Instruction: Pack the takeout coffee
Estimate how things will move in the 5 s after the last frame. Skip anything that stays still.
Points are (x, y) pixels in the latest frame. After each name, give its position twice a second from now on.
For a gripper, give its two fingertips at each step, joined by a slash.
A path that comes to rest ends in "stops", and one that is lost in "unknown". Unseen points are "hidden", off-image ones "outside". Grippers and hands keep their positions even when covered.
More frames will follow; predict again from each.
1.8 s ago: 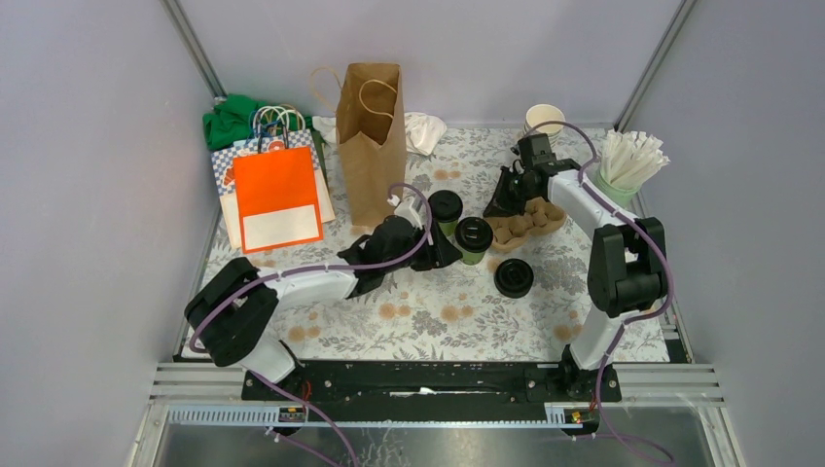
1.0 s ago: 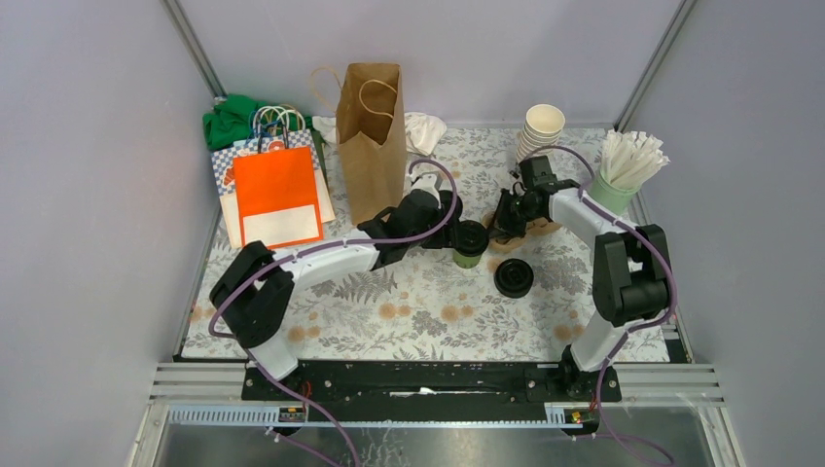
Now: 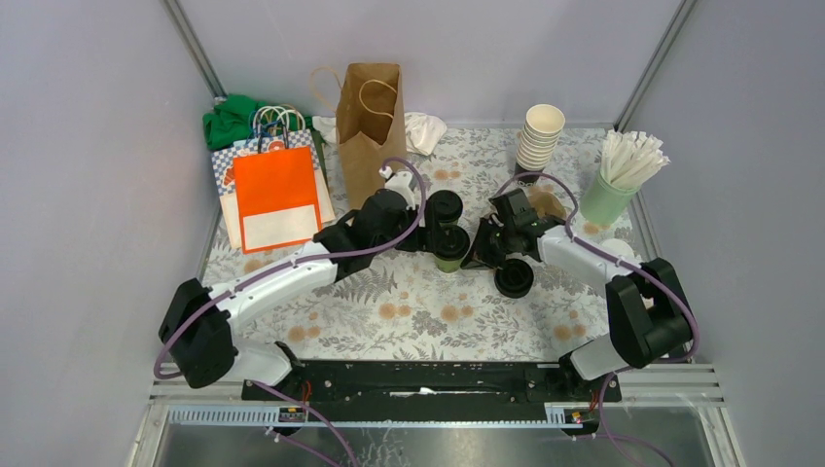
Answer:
robot's left gripper: (418, 232)/(445, 235) (410, 240)/(423, 239) (418, 240)/(428, 239) (422, 245)/(430, 243) (426, 245)/(432, 244) (430, 242)/(434, 241) stops
robot's right gripper: (462, 265)/(462, 265) (478, 240)/(486, 245) (469, 232)/(477, 236) (467, 234)/(473, 238) stops

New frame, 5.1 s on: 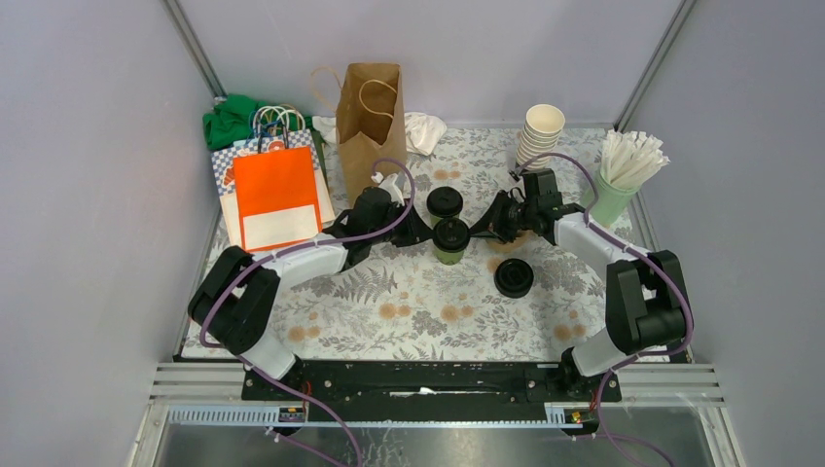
robot's right gripper: (469, 235)/(470, 236) (470, 247)/(471, 248) (470, 261)/(477, 265) (470, 240)/(478, 245) (474, 246)/(481, 249) (469, 266)/(479, 272) (463, 264)/(471, 271) (461, 260)/(468, 266) (460, 261)/(463, 265) stops

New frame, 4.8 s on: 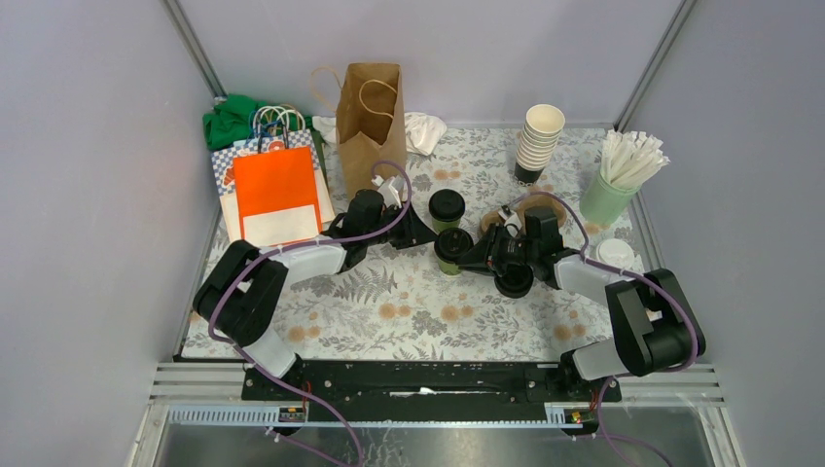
green coffee cup with black lid: (454, 250) (454, 250) (455, 249) (455, 249) (455, 249) (455, 249) (454, 245) (422, 275) (415, 270) (457, 261) (467, 250)
robot's left gripper: (434, 239)/(438, 238) (434, 236)/(439, 235) (426, 227)/(435, 226) (373, 196)/(403, 197) (311, 185)/(354, 180) (296, 182)/(338, 174) (292, 179)/(334, 171) (300, 176)/(340, 168) (303, 179)/(342, 172) (298, 148)/(337, 137) (313, 106)/(342, 98)
robot's right gripper: (457, 264)/(459, 267) (459, 258)/(466, 266) (466, 242)/(492, 257) (448, 239)/(486, 240) (438, 237)/(476, 236) (441, 242)/(474, 240) (441, 238)/(471, 237) (422, 265)/(445, 254) (416, 271)/(431, 253) (449, 256)/(476, 244) (456, 246)/(485, 236)

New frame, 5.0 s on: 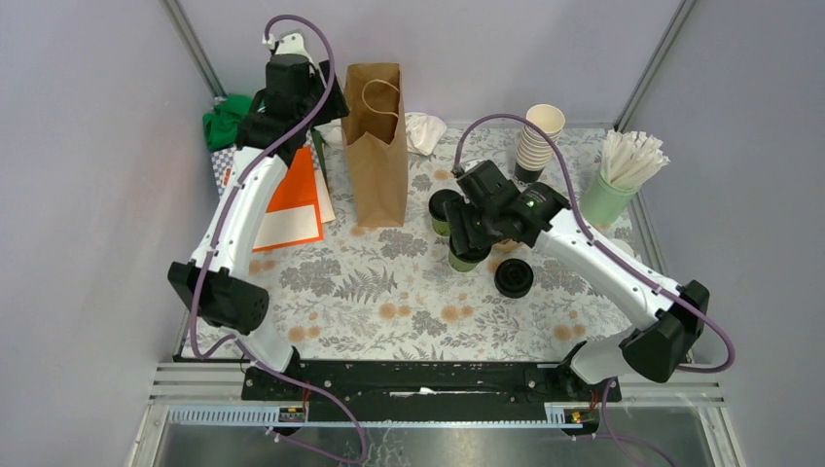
brown paper bag: (375, 146) (376, 148) (376, 150) (381, 178) (406, 209) (413, 214) (412, 212) (417, 218) stops
green coffee cup with black lid: (468, 249) (467, 216) (467, 183) (441, 156) (416, 161) (407, 178) (409, 183) hidden hidden hidden hidden
green coffee cup with black lid: (446, 210) (446, 210) (446, 210) (446, 210) (458, 213) stops
robot's left gripper: (314, 108)/(342, 99) (323, 113)/(346, 106) (343, 119)/(343, 119) (344, 145)/(344, 145) (375, 186)/(375, 186) (378, 192)/(378, 192) (375, 191)/(375, 191) (382, 198)/(382, 198) (390, 206)/(390, 206) stops
robot's right gripper: (457, 244)/(487, 234) (462, 223)/(493, 215) (469, 185)/(504, 180) (443, 150)/(478, 148) (411, 148)/(443, 148) (410, 170)/(445, 169) (397, 182)/(432, 177) (400, 189)/(434, 183) (406, 208)/(439, 201) (405, 223)/(437, 215) (412, 236)/(442, 229)

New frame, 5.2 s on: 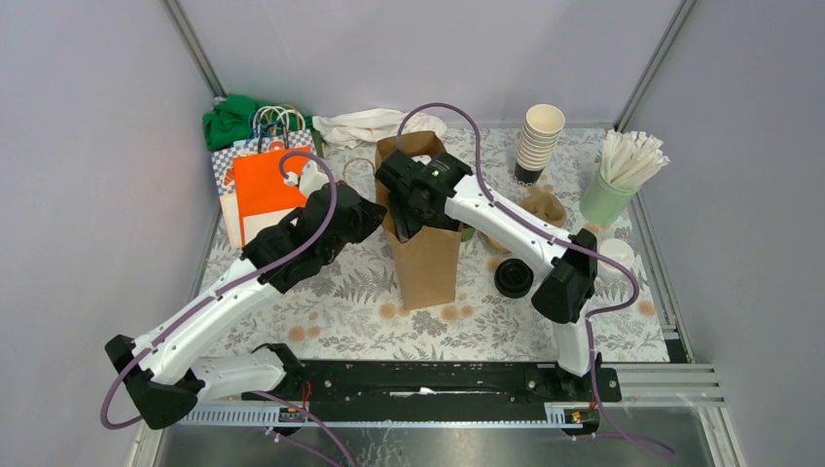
brown paper bag: (420, 221) (420, 221) (424, 221) (429, 226) (439, 236) (442, 239) (443, 240) (442, 241) (439, 243) (424, 231) (416, 226)
robot's left gripper: (384, 209)/(384, 209) (377, 215)/(392, 202) (323, 194)/(360, 176) (302, 145)/(335, 134) (352, 115)/(376, 118) (401, 159)/(419, 169) (405, 157)/(413, 162) (407, 168)/(407, 168) (394, 173)/(394, 173) (378, 155)/(378, 155) (380, 156)/(380, 156)
robot's right gripper: (412, 240)/(442, 233) (415, 247)/(446, 239) (421, 253)/(450, 244) (427, 257)/(455, 246) (437, 266)/(464, 253) (444, 273)/(470, 257) (445, 274)/(470, 257) (448, 275)/(472, 257) (445, 280)/(467, 259) (435, 285)/(456, 261) (435, 277)/(457, 253)

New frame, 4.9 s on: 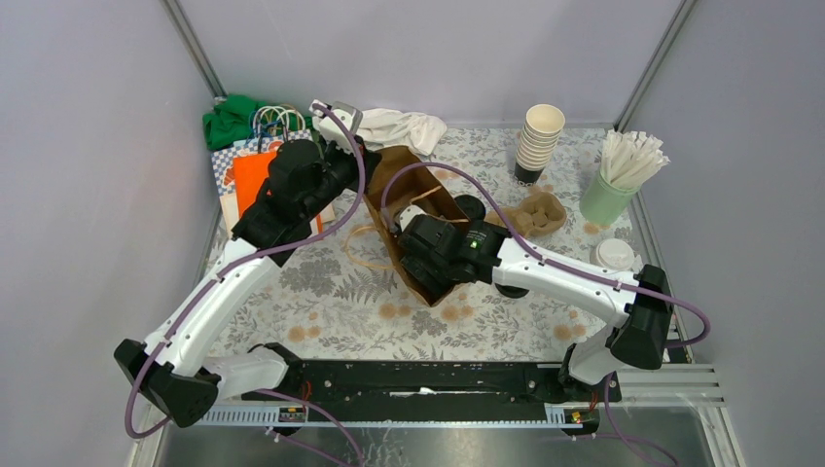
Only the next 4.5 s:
brown paper bag: (416, 226) (415, 232) (417, 236) (420, 240) (418, 230) (414, 223) (411, 217) (411, 215) (413, 220) (417, 242)
robot's left gripper: (380, 154)/(380, 154) (375, 168)/(375, 168) (375, 198)/(375, 198) (374, 186)/(374, 186) (372, 154)/(372, 154) (376, 155)/(376, 155) (378, 160)/(378, 160) (376, 158)/(376, 158) (374, 163)/(374, 163) (371, 185)/(371, 185)
robot's right gripper: (435, 278)/(457, 253) (432, 275)/(454, 251) (434, 287)/(455, 262) (437, 298)/(457, 273) (415, 264)/(438, 241) (412, 239)/(437, 219) (399, 227)/(424, 207) (416, 244)/(438, 222) (419, 258)/(440, 236) (421, 275)/(441, 252)

